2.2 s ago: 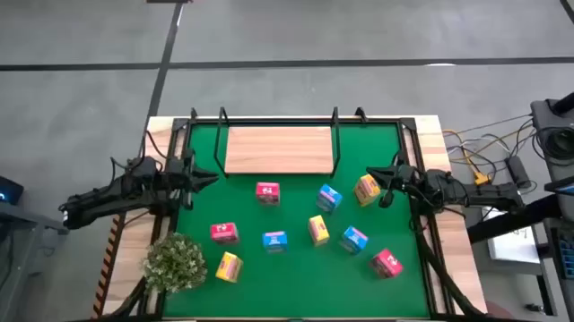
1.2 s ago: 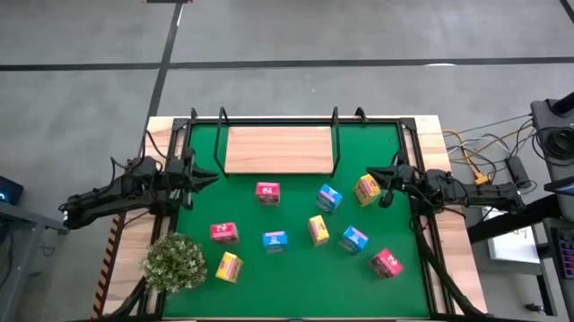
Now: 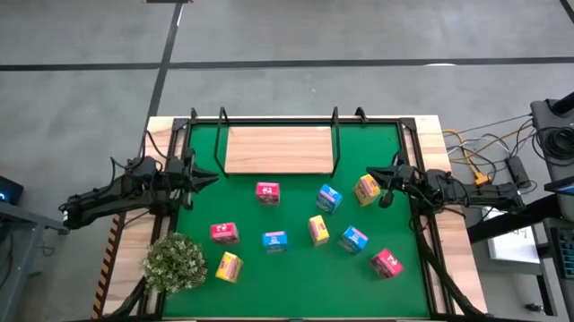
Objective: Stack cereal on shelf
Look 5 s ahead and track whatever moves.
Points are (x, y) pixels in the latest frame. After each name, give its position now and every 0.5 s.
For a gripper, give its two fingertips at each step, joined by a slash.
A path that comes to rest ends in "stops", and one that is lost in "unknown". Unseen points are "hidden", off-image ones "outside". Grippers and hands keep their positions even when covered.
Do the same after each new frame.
robot's left gripper: (218, 176)/(218, 178) (218, 176)/(218, 178) (218, 176)/(218, 178) (218, 176)/(218, 178) (218, 176)/(218, 178) (209, 165)/(209, 168) (197, 156)/(196, 158) (203, 159)/(202, 161) (214, 161)/(213, 163) (218, 161)/(217, 163) (220, 162)/(220, 164)
robot's right gripper: (362, 173)/(362, 173) (362, 173)/(362, 173) (362, 173)/(362, 173) (362, 173)/(362, 173) (362, 172)/(362, 172) (369, 162)/(369, 162) (372, 159)/(372, 159) (369, 155)/(369, 155) (377, 164)/(377, 164) (379, 170)/(381, 169) (369, 181)/(383, 174)

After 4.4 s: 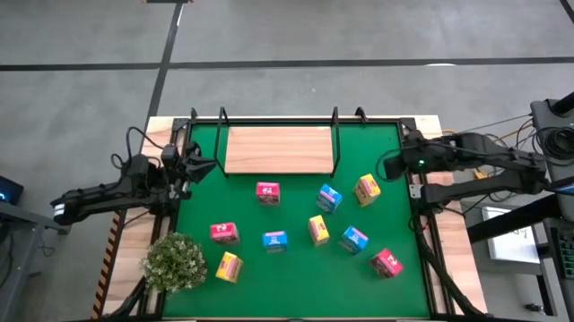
yellow cereal box: (367, 190) (367, 190) (367, 190) (367, 190) (367, 190) (367, 189) (362, 170) (345, 154) (321, 148) (298, 141) (284, 137)
robot's right gripper: (383, 166)/(384, 166) (371, 180)/(383, 175) (363, 184)/(379, 176) (358, 188)/(372, 180) (361, 187)/(370, 181) (361, 187)/(369, 182) (362, 167)/(371, 162) (363, 139)/(371, 134) (337, 132)/(343, 125) (300, 138)/(305, 129) (282, 138)/(286, 128)

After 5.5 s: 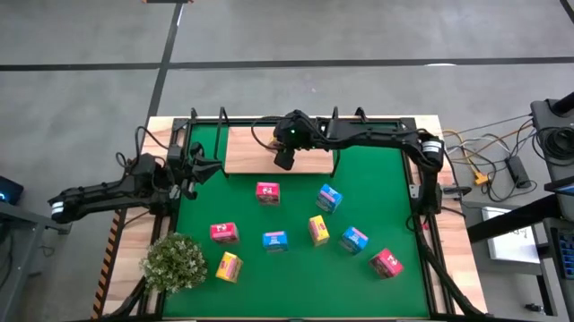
robot's left gripper: (223, 163)/(222, 165) (225, 163)/(225, 165) (229, 165)/(229, 167) (231, 165)/(231, 167) (231, 164)/(231, 165) (229, 162)/(229, 163) (228, 151)/(228, 153) (231, 150)/(232, 152) stops
robot's right gripper: (274, 144)/(278, 136) (272, 145)/(278, 132) (268, 137)/(274, 123) (292, 146)/(292, 146) (290, 164)/(290, 164) (284, 167)/(284, 167) (284, 167)/(284, 166) (297, 169)/(297, 168) (292, 168)/(292, 168) (290, 168)/(290, 168) (283, 154)/(283, 154)

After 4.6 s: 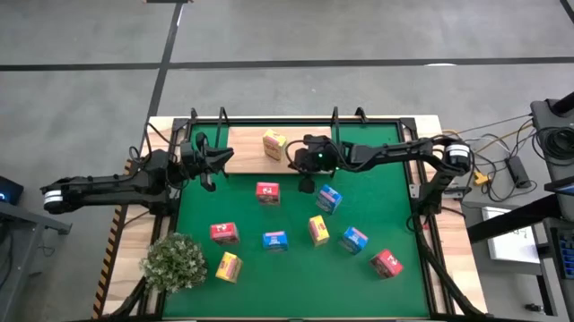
yellow cereal box: (274, 145) (273, 143) (272, 141) (270, 138) (267, 135) (263, 133) (257, 130) stops
robot's right gripper: (287, 165)/(287, 165) (283, 154)/(283, 154) (276, 150)/(276, 150) (277, 154)/(277, 153) (276, 138)/(276, 138) (274, 133)/(274, 133) (266, 126)/(266, 126) (265, 137)/(265, 137) (257, 136)/(257, 135) (259, 130)/(259, 130) (263, 128)/(263, 127)

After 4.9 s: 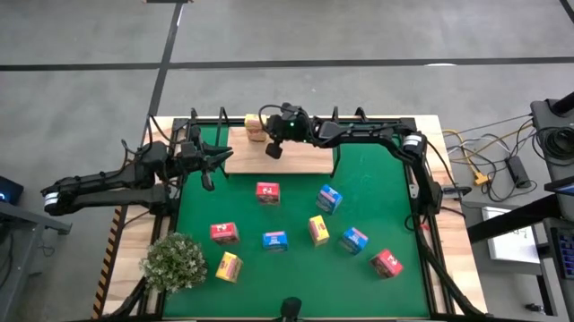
robot's right gripper: (262, 127)/(263, 127) (268, 133)/(268, 133) (276, 121)/(276, 120) (274, 115)/(274, 114) (270, 122)/(270, 122) (265, 122)/(265, 122) (263, 123)/(263, 123) (263, 121)/(263, 121) (259, 122)/(259, 122) (260, 123)/(261, 123) (259, 134)/(259, 133)

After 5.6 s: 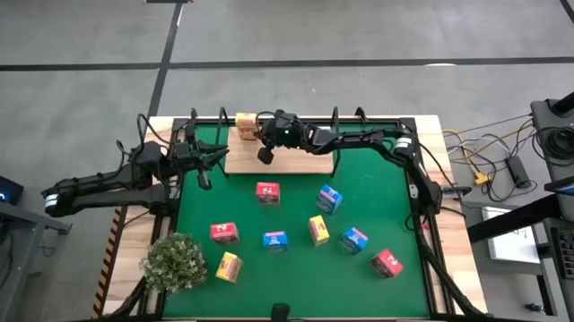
robot's right gripper: (254, 133)/(254, 132) (257, 129)/(257, 128) (257, 126)/(257, 126) (261, 129)/(262, 129) (258, 121)/(258, 121) (257, 123)/(257, 123) (257, 121)/(257, 121) (256, 121)/(256, 120) (257, 117)/(257, 117) (254, 131)/(254, 131) (252, 124)/(252, 124)

